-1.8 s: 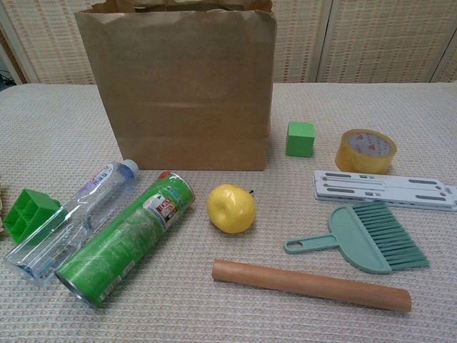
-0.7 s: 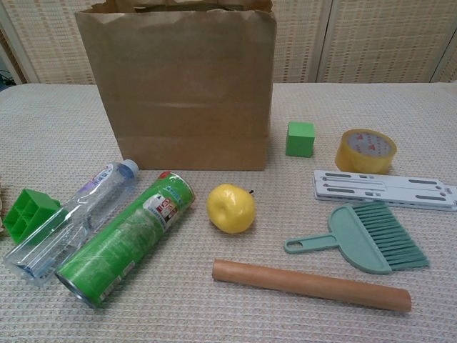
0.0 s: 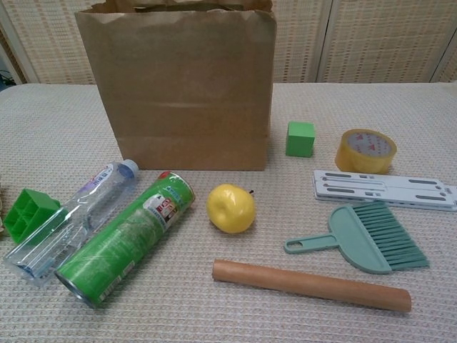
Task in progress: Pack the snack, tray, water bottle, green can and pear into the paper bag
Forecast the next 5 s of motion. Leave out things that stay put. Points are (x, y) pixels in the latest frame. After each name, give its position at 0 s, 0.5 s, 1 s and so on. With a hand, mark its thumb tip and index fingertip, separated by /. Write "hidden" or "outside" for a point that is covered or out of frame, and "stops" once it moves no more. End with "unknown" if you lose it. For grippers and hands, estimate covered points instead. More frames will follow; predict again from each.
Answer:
five-fingered robot hand: outside outside outside (0, 218)/(3, 179) (0, 225)/(7, 186) (0, 231)/(6, 191) (2, 230)/(9, 196) (4, 229)/(14, 200) outside outside outside

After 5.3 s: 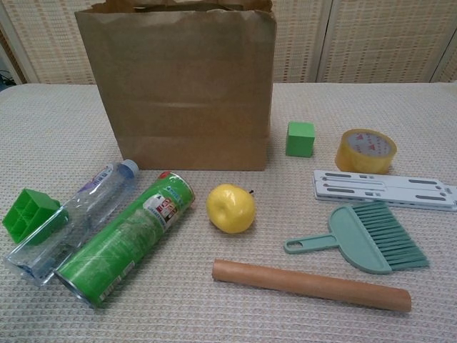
green plastic tray: (33, 217) (33, 217) (33, 217) (33, 217) (33, 217) (33, 217) (33, 217) (31, 217) (18, 166) (0, 87) hidden
five-fingered robot hand: outside outside (151, 17)/(175, 2) outside outside outside (0, 236)/(59, 186) (6, 245)/(65, 201) (11, 239)/(62, 204) outside outside

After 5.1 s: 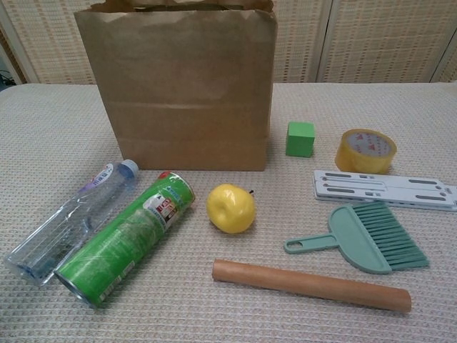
clear water bottle: (73, 223) (73, 223) (73, 223) (73, 223) (73, 223) (73, 223) (73, 223) (74, 223) (60, 213) (22, 150) (0, 75)
five-fingered robot hand: outside (186, 12)/(196, 0) (167, 7)/(181, 0) (92, 4)/(109, 0) (16, 31)/(27, 6) (7, 152)/(41, 121) (7, 223)/(71, 211) (21, 248)/(89, 245) (22, 246)/(76, 247) (2, 174)/(36, 173) (0, 89)/(13, 79)

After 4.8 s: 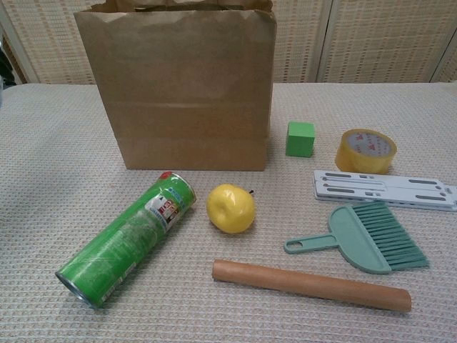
clear water bottle: (0, 75) hidden hidden (179, 4) hidden hidden hidden hidden hidden hidden hidden
green can: (126, 239) (126, 239) (126, 239) (126, 239) (126, 239) (126, 239) (126, 239) (126, 239) (128, 239) (153, 214) (151, 209)
five-fingered robot hand: (0, 89)/(13, 79) outside outside outside (182, 3)/(196, 0) outside (40, 58)/(54, 0) (7, 282)/(79, 286) (68, 279)/(143, 292) (111, 264)/(183, 271) (84, 244)/(151, 257)

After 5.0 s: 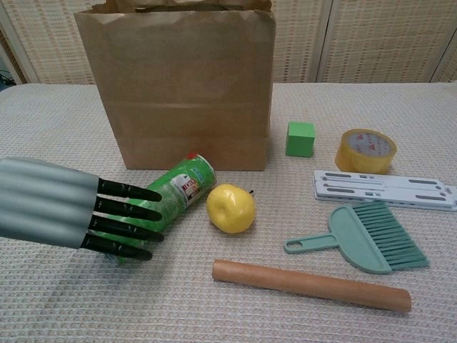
green can: (151, 209) (161, 203) (168, 194) (167, 195) (167, 196) (166, 196) (165, 194) (165, 193) (165, 194) (159, 189) (147, 197)
five-fingered robot hand: (84, 244)/(151, 257) (109, 239)/(176, 250) (98, 212)/(153, 224) (65, 201)/(128, 214) (109, 215)/(174, 229) (142, 201)/(205, 213) (152, 193)/(207, 206) (147, 182)/(195, 194) (138, 187)/(187, 199) (127, 191)/(176, 204) (112, 200)/(161, 215)

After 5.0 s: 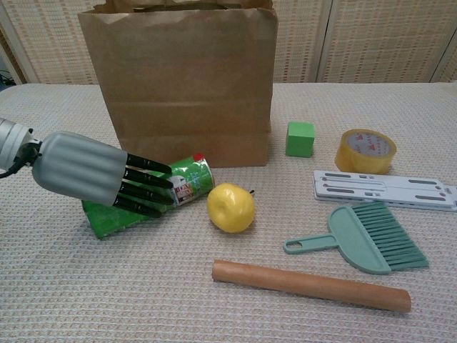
green can: (147, 197) (100, 182) (69, 175) (63, 174) (63, 174) (63, 174) (63, 174) (63, 174) (61, 171) (56, 159) (1, 14)
five-fingered robot hand: (112, 200)/(161, 215) (68, 185)/(115, 199) (32, 173)/(88, 183) (24, 151)/(91, 139) (43, 151)/(81, 103) (59, 179)/(81, 131) (76, 178)/(91, 129) (78, 184)/(87, 137) (70, 186)/(76, 139) (46, 181)/(53, 140) outside

